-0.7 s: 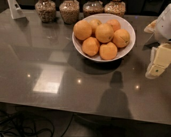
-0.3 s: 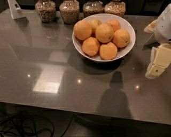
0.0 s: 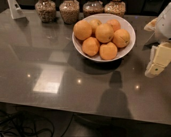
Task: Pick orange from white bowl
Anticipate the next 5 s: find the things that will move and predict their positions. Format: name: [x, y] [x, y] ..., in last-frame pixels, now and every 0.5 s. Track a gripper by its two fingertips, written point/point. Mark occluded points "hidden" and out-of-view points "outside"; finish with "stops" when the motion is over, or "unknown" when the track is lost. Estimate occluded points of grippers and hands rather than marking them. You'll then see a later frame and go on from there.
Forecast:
robot gripper: [148, 75]/[145, 29] [141, 63]/[140, 18] [134, 52]/[135, 12] [127, 46]/[131, 11] [123, 46]/[128, 14] [123, 49]/[126, 20] [121, 49]/[123, 25] [119, 48]/[121, 27] [119, 47]/[121, 27] [118, 47]/[121, 28] [117, 47]/[120, 28]

